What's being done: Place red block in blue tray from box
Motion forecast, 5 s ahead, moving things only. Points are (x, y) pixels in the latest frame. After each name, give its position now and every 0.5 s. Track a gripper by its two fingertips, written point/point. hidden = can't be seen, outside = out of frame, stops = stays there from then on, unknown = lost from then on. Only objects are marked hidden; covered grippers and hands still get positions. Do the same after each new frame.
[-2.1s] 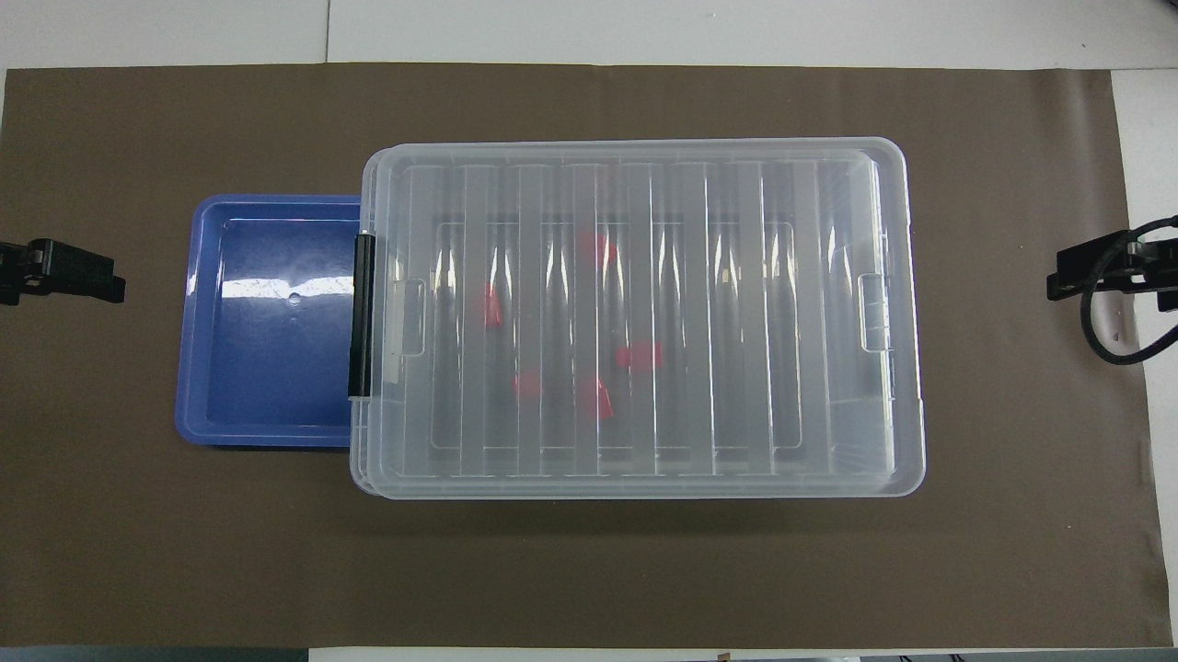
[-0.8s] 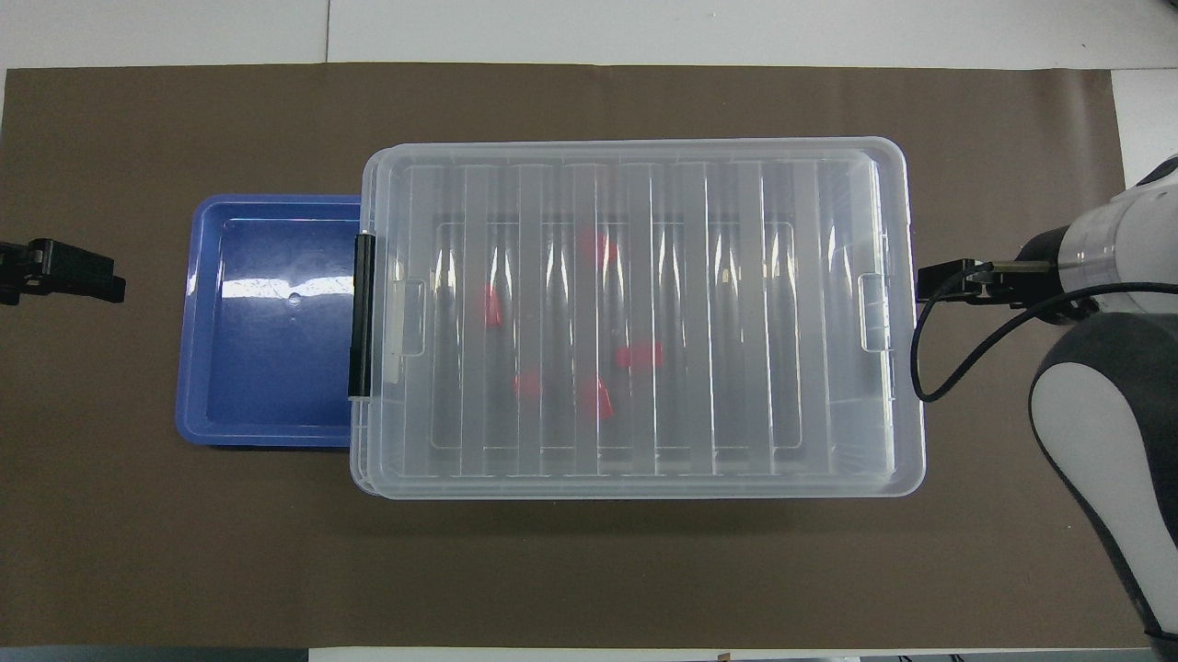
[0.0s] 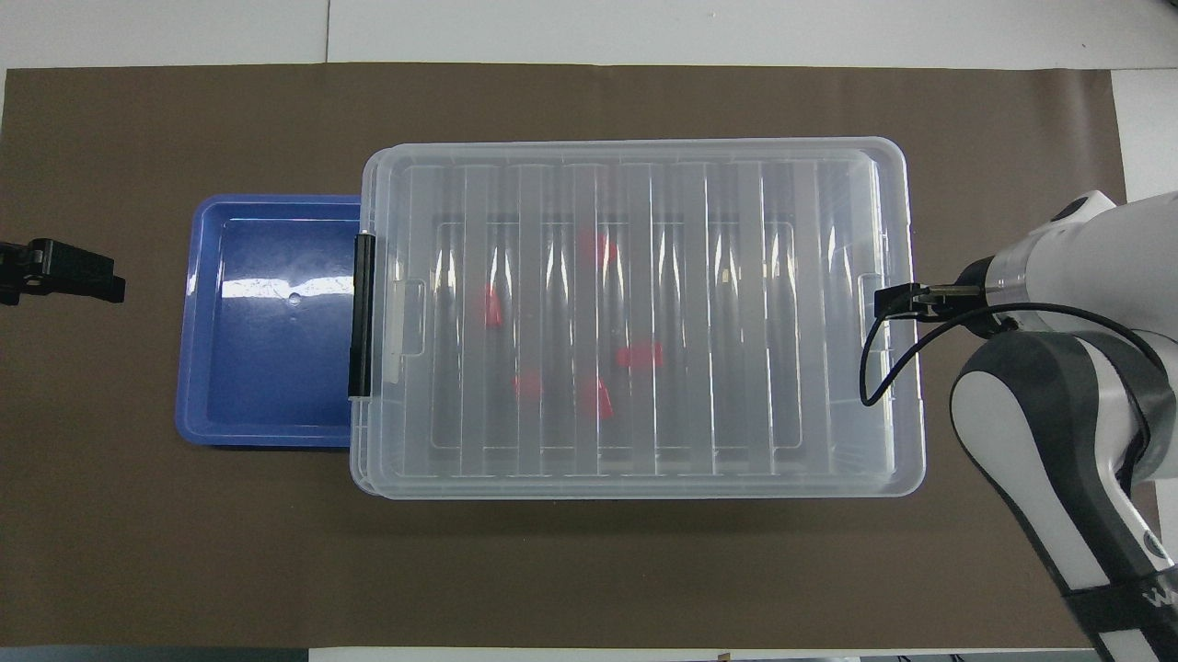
clear plastic box lid: (644, 316) (665, 316) (716, 318) (768, 320) (803, 320) (827, 322) stops
robot's left gripper: (106, 287)/(7, 291) (106, 287)/(7, 291) (106, 287)/(7, 291) (106, 287)/(7, 291) (110, 287)/(11, 291) (193, 277)/(95, 276) (416, 298)/(330, 301) (504, 288)/(435, 295) (525, 314)/(465, 318) (503, 310)/(473, 313) (485, 298)/(460, 301)
robot's right gripper: (963, 313)/(887, 309) (992, 317)/(916, 314) (1042, 313)/(966, 314) (1098, 316)/(1023, 323) (1132, 318)/(1056, 329) (1157, 321)/(1081, 334) (1164, 311)/(1087, 326) outside/(1091, 305) (1151, 309)/(1054, 314) stops

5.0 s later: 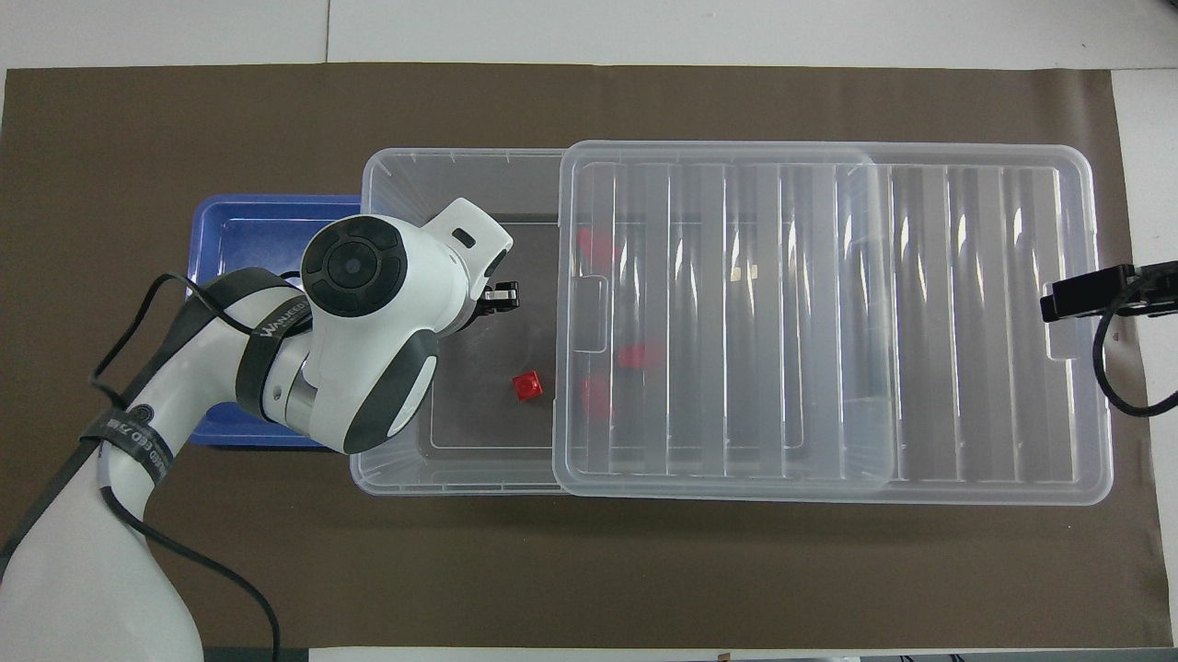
clear plastic box lid: (830, 322) (830, 322) (830, 322) (830, 322) (783, 317) (706, 314) (661, 315) (648, 316) stops
red block: hidden (417, 287) (348, 287) (279, 287) stops
robot's left gripper: (485, 298)/(460, 301) (426, 301)/(398, 304) (296, 295)/(267, 295) (288, 301)/(263, 300) (298, 294)/(275, 294) (299, 290)/(247, 290) (275, 278)/(204, 277) (196, 266)/(108, 266) (109, 270)/(15, 271) (94, 288)/outside (101, 296)/(2, 294)
robot's right gripper: (1148, 304)/(1051, 308) (1171, 301)/(1123, 303) (1153, 307)/(1152, 307) (1115, 308)/(1114, 308) (1052, 298)/(1051, 298) (976, 295)/(975, 295) (931, 297)/(930, 297) (921, 300)/(920, 300) (1002, 301)/(1001, 301) (1103, 311)/(1074, 307) (1160, 295)/(1061, 283)

